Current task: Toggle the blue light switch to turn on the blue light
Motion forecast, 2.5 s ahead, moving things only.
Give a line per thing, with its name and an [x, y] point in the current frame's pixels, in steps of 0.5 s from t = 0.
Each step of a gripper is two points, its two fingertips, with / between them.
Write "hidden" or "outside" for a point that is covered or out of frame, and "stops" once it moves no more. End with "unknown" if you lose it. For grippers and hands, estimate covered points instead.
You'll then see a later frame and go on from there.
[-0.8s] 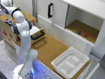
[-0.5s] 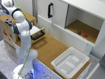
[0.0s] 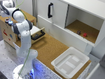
gripper: [11, 19]/[11, 19] [11, 18]/[11, 18] [10, 15]/[10, 15] [10, 15]/[8, 15] [12, 14]/[6, 16] [15, 15]/[8, 16]

